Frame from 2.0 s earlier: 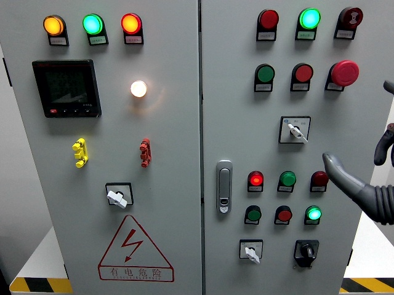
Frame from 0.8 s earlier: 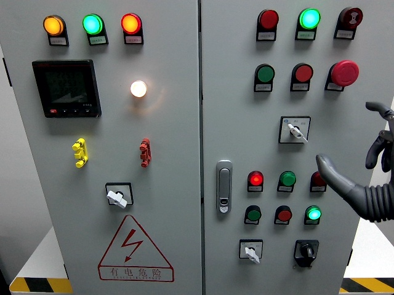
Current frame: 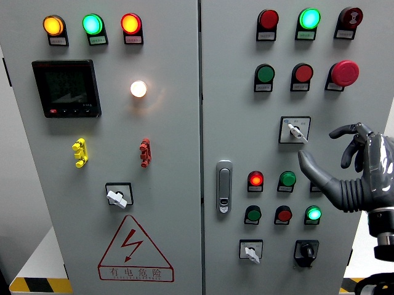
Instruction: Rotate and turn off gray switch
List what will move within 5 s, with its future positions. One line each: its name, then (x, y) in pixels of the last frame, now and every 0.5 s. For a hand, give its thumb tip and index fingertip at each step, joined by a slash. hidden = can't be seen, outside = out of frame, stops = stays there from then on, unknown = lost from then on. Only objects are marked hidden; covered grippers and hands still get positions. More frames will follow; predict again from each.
gray five-fingered robot hand: (302, 153)/(331, 135) (295, 151)/(324, 133) (287, 149)/(315, 132) (281, 147)/(308, 135) (278, 147)/(305, 136) (277, 144)/(304, 136) (277, 144)/(304, 137) (277, 146)/(305, 139) (278, 146)/(306, 140) (278, 142)/(305, 139) (278, 140)/(305, 138)

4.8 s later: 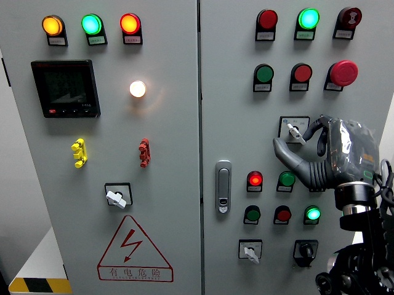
gray five-fingered robot hand: (276, 141)/(305, 138) (280, 138)/(305, 138) (285, 133)/(305, 137) (288, 130)/(305, 136) (288, 130)/(306, 137) (289, 129)/(306, 137) (289, 129)/(305, 136) (290, 128)/(305, 135) (291, 128)/(306, 135) (295, 126)/(308, 135) (298, 125)/(310, 136)

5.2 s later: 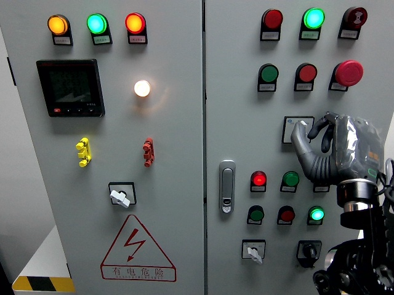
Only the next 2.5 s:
gray five-fingered robot hand: (299, 125)/(310, 136) (315, 121)/(318, 126) (318, 137)/(322, 138) (320, 165)/(337, 136) (320, 189)/(362, 130) (316, 202)/(375, 130)

